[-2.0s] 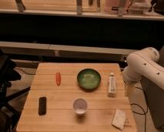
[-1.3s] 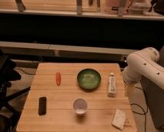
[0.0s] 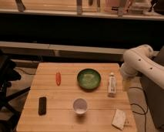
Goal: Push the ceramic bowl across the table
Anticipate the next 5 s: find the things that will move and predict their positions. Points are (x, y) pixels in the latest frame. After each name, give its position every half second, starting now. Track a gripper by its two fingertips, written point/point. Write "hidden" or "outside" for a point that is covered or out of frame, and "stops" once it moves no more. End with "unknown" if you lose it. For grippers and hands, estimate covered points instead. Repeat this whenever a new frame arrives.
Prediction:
robot's right gripper: (125, 90)/(120, 73) (123, 88)/(118, 71) (119, 87)/(114, 71) (118, 87)/(112, 71) (116, 87)/(110, 72) (113, 87)/(108, 72) (112, 87)/(107, 72) (110, 88)/(105, 73) (107, 88)/(103, 73) (105, 86)/(102, 76) (102, 81)/(101, 80)

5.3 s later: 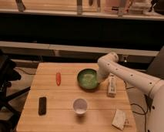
robot's right gripper: (99, 81)/(99, 80) (97, 81)/(97, 80) (95, 81)/(94, 80) (93, 81)/(93, 80) (92, 81)/(92, 80) (91, 80)/(91, 80) (90, 81)/(90, 80) (89, 81)/(88, 81) (87, 82)/(86, 81) (83, 82)/(83, 82) (79, 83)/(79, 82)

